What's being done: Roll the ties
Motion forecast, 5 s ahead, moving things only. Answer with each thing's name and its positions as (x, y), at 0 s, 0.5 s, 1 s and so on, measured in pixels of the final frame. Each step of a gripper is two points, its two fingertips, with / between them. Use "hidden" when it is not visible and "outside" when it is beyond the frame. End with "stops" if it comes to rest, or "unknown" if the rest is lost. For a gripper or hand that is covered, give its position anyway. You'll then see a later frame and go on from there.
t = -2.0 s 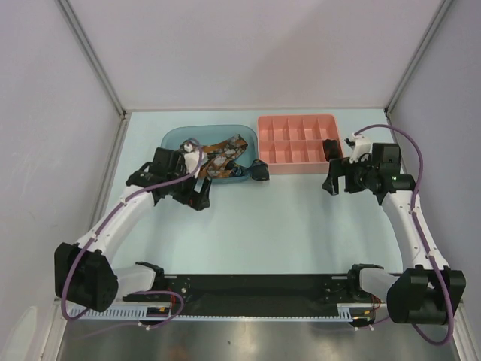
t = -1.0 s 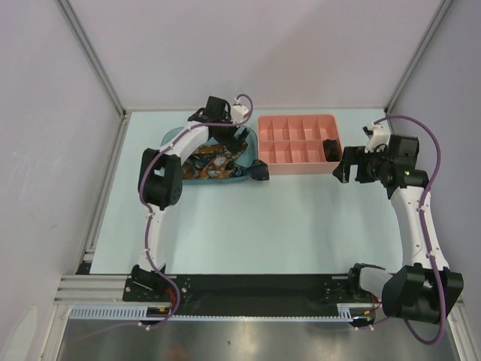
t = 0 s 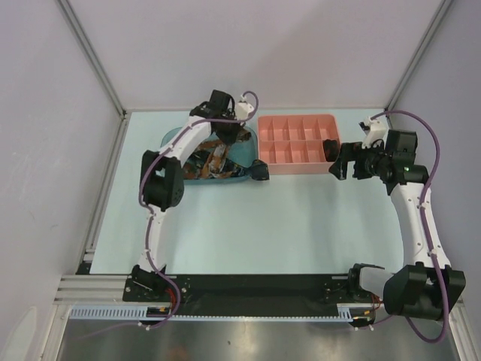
orange floral tie: (212, 159) (218, 102) (202, 176) (248, 219) (256, 227) (255, 227) (249, 211) (226, 205) (297, 222) (319, 225) (319, 225)
robot's left gripper: (234, 141)/(234, 141) (210, 81)/(210, 81) (223, 147)/(223, 147) (240, 192)/(240, 219) (232, 218)/(242, 240) (239, 223)/(250, 233) (227, 200)/(227, 200) (221, 192)/(221, 192) (322, 193)/(330, 204) (234, 212)/(232, 238) (244, 241)/(238, 258)
robot's right gripper: (330, 169)/(353, 166) (313, 172)/(332, 163) (311, 172)/(328, 162) (326, 190)/(343, 179) (325, 199)/(342, 190) (323, 202)/(340, 196) (319, 200)/(334, 193) (324, 191)/(340, 186) (373, 193)/(396, 188) (329, 222)/(343, 206) (319, 216)/(334, 205)

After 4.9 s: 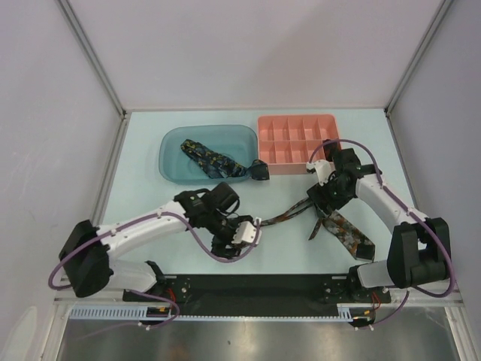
orange floral tie: (319, 225) (318, 225) (308, 222) (303, 216) (302, 215) (300, 220) (294, 223) (297, 218) stops
robot's left gripper: (241, 239)/(234, 259) (244, 239)/(242, 245) (204, 224)/(203, 227) (203, 205)/(197, 228) (202, 244)/(198, 253) (187, 250)/(187, 250) (183, 228)/(183, 228) (185, 202)/(181, 219) (194, 193)/(193, 218) (193, 195)/(193, 220) (187, 174)/(197, 200)
robot's right gripper: (319, 216)/(334, 204) (322, 220)/(328, 215) (340, 235)/(340, 235) (333, 219)/(333, 219) (333, 220)/(333, 220) (341, 231)/(341, 231) (345, 224)/(345, 223) (344, 213)/(347, 203) (338, 221)/(341, 200) (343, 224)/(343, 200) (348, 215)/(346, 199)

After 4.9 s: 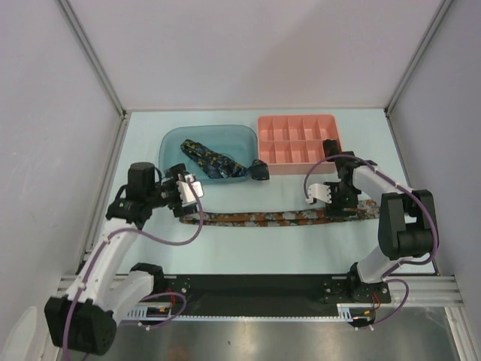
robot's left gripper: (190, 175)/(197, 202) (190, 192)/(194, 215) (187, 216)/(186, 229) (188, 214)/(188, 221) (212, 216)/(211, 223) (224, 211)/(223, 218) (226, 213)/(225, 219) (220, 205)/(218, 228) (224, 209)/(219, 231) (223, 219)/(221, 224) (216, 208)/(214, 223)
robot's right gripper: (347, 218)/(345, 200) (349, 218)/(346, 202) (316, 193)/(320, 178) (260, 198)/(261, 197) (233, 205)/(236, 204) (224, 212)/(229, 210) (223, 212)/(227, 212) (227, 214)/(227, 214) (229, 214)/(229, 214) (231, 216)/(231, 216) (236, 217)/(236, 217)

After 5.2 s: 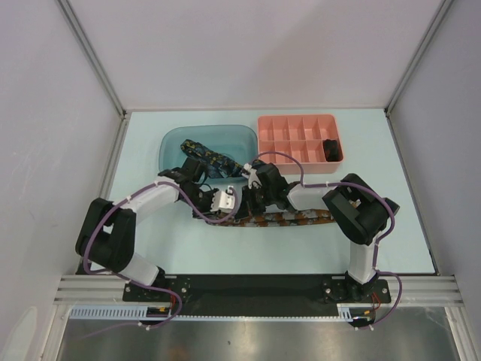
robot's left gripper: (217, 213)/(215, 219) (226, 220)/(225, 224) (226, 219)/(225, 224) (226, 219)/(225, 224) (223, 209)/(221, 224) (217, 215)/(216, 219) (229, 219)/(228, 223) (229, 220)/(228, 224) (229, 220)/(228, 224) (223, 206)/(222, 224) (230, 212)/(227, 231)

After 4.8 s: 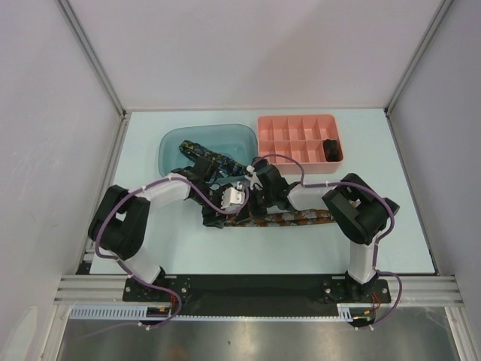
robot's left gripper: (225, 208)/(223, 227) (233, 217)/(232, 225) (233, 218)/(232, 224) (228, 214)/(226, 229) (224, 215)/(223, 224) (239, 214)/(238, 224) (241, 215)/(240, 223) (242, 217)/(240, 224) (242, 215)/(240, 226) (238, 211)/(236, 228) (247, 210)/(244, 229)
robot's right gripper: (238, 220)/(238, 220) (238, 221)/(238, 221) (238, 218)/(241, 218) (241, 217)/(241, 217) (243, 219)/(243, 219) (244, 219)/(244, 219) (245, 220)/(245, 220) (249, 213)/(253, 214) (251, 216)/(251, 216) (258, 219)/(258, 219) (257, 219)/(257, 219)

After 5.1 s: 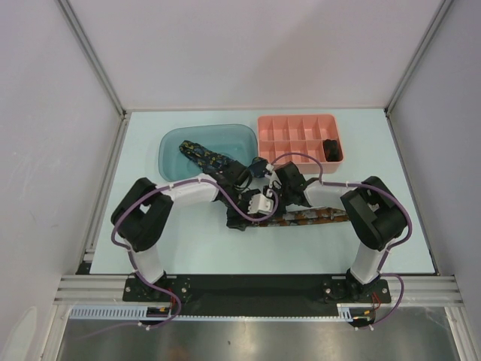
robot's left gripper: (247, 212)/(244, 230) (246, 214)/(242, 229) (239, 212)/(237, 224) (250, 211)/(249, 218) (253, 215)/(252, 223) (254, 216)/(252, 224) (252, 214)/(250, 227) (249, 208)/(247, 226) (261, 215)/(260, 221) (258, 216)/(257, 222) (258, 219)/(258, 225)
robot's right gripper: (257, 219)/(257, 219) (257, 219)/(257, 219) (257, 219)/(257, 219) (257, 219)/(257, 219) (259, 218)/(261, 218) (260, 214)/(266, 216) (261, 218)/(261, 218) (268, 220)/(268, 220) (267, 220)/(267, 220) (258, 221)/(258, 221) (262, 216)/(267, 218)

